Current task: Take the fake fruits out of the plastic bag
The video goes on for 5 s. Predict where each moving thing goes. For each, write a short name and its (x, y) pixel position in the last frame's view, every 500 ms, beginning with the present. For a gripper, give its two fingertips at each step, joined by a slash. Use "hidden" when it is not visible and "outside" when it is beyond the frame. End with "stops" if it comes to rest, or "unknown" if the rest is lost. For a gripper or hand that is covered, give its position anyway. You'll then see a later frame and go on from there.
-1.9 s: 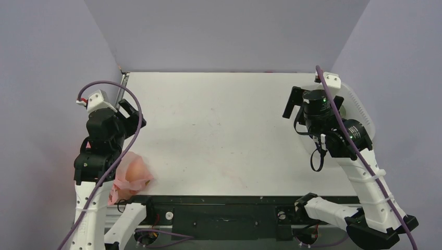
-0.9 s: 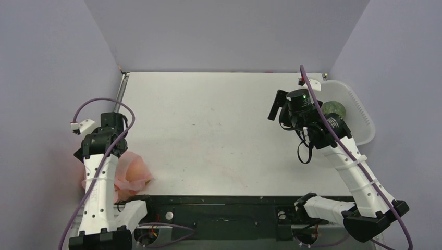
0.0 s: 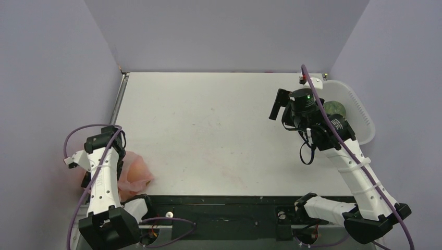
pink plastic bag: (119, 177) (122, 174) (131, 171) (160, 159) (189, 148) (192, 146) (192, 146) (195, 147) (199, 148) stops
robot's left gripper: (106, 196)/(112, 178) (119, 186)/(120, 182) (144, 166)/(144, 165) (182, 146)/(183, 145) (192, 142)/(200, 140) (174, 146)/(186, 144) (174, 138)/(188, 136) (189, 139)/(191, 139) (191, 138)/(192, 139) stops
robot's right gripper: (273, 111)/(299, 116) (269, 113)/(295, 117) (254, 123)/(279, 123) (236, 141)/(260, 138) (220, 136)/(242, 131) (201, 154)/(221, 148) (195, 148)/(211, 146) (205, 149)/(211, 149) (210, 147)/(223, 143) (205, 141)/(217, 136) (204, 144)/(214, 141)

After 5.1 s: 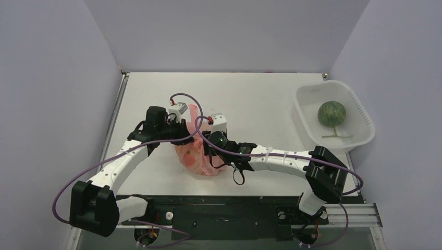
pink plastic bag: (200, 148) (200, 148) (202, 150) (206, 151) (209, 152) (210, 154) (211, 156) stops
robot's left gripper: (193, 139)/(194, 139) (191, 137)/(192, 138) (187, 134)/(188, 134) (185, 133)/(186, 134) (184, 132)/(193, 135) (200, 122)/(209, 131) (209, 139)/(211, 141) (208, 140)/(209, 141) (205, 136)/(206, 137) (205, 136)/(208, 139) (212, 140)/(217, 147)
robot's right gripper: (205, 144)/(213, 141) (207, 143)/(209, 143) (219, 142)/(221, 142) (239, 150)/(240, 151) (241, 151)/(242, 151) (239, 151)/(240, 151) (242, 152)/(243, 152) (242, 155)/(247, 154) (221, 153)/(241, 144) (218, 155)/(231, 147) (223, 151)/(226, 149)

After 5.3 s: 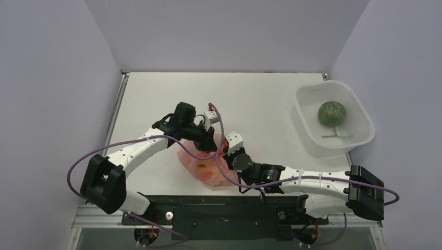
robot's left gripper: (217, 148)/(218, 149) (202, 132)/(203, 133) (197, 127)/(199, 129) (213, 139)/(218, 148) (211, 140)/(211, 141) (200, 130)/(201, 131) (201, 132)/(202, 133) (201, 132)/(202, 133) (200, 133)/(207, 141) (218, 138)/(224, 145) (228, 158)/(231, 170)
robot's right gripper: (224, 150)/(226, 149) (231, 145)/(233, 145) (235, 151)/(237, 151) (229, 151)/(231, 151) (232, 149)/(233, 148) (239, 155)/(244, 155) (227, 149)/(247, 144) (232, 143)/(234, 143) (239, 141)/(240, 141) (239, 144)/(241, 144) (242, 145)/(243, 145)

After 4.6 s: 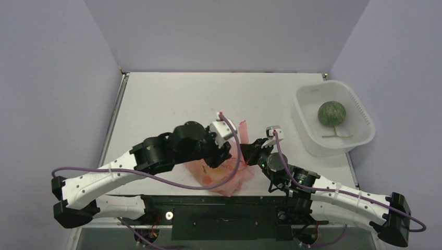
pink plastic bag: (217, 165) (214, 160) (215, 158) (217, 137) (220, 117) (215, 130) (217, 143) (221, 149) stops
robot's left gripper: (226, 146)/(231, 155) (226, 156)/(228, 168) (220, 149)/(220, 151) (181, 108)/(183, 108) (165, 83)/(166, 82) (176, 157)/(177, 157) (180, 179)/(182, 179) (164, 150)/(171, 151) (194, 152)/(202, 154) (198, 152)/(205, 155) (201, 150)/(202, 151)
robot's right gripper: (239, 145)/(241, 145) (242, 145)/(243, 145) (242, 145)/(243, 145) (243, 115)/(245, 115) (240, 79)/(242, 79) (241, 149)/(243, 148) (244, 164)/(248, 163) (237, 165)/(253, 163) (242, 161)/(263, 158) (249, 160)/(263, 159) (254, 170)/(255, 170)

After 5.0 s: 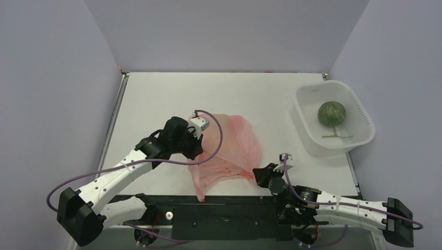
robot's left gripper: (201, 150)/(202, 151) (203, 148)/(204, 149) (203, 146)/(204, 147) (200, 144)/(201, 145) (199, 141)/(200, 142) (200, 143)/(201, 145) (191, 146)/(199, 150) (197, 170)/(206, 170) (191, 172)/(201, 173) (192, 181)/(201, 181) (188, 175)/(189, 175)
robot's right gripper: (254, 170)/(255, 170) (241, 156)/(261, 155) (228, 157)/(249, 148) (239, 151)/(257, 145) (256, 131)/(259, 131) (249, 144)/(265, 140) (235, 159)/(254, 151) (227, 165)/(246, 155) (220, 172)/(240, 159) (207, 179)/(226, 166) (223, 174)/(233, 170)

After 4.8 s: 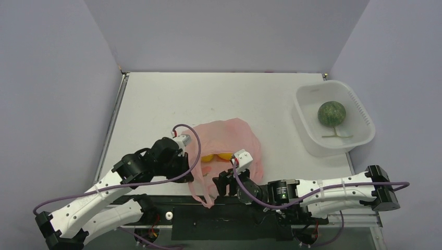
yellow fake mango: (225, 153) hidden hidden hidden hidden hidden hidden (218, 166) (233, 154) (256, 126) (299, 117)
robot's left gripper: (192, 178)/(193, 178) (185, 184)/(186, 184) (192, 180)/(193, 181) (193, 178)/(194, 179) (192, 178)/(193, 179) (192, 179)/(193, 179) (192, 178)/(193, 179) (190, 176)/(191, 177) stops
robot's right gripper: (214, 178)/(227, 170) (227, 172)/(236, 168) (213, 168)/(225, 161) (217, 163)/(231, 155) (215, 159)/(232, 151) (218, 156)/(226, 152) (212, 158)/(218, 154) (222, 177)/(229, 172) (235, 175)/(241, 169) (254, 135)/(262, 134) (299, 120)/(305, 124)

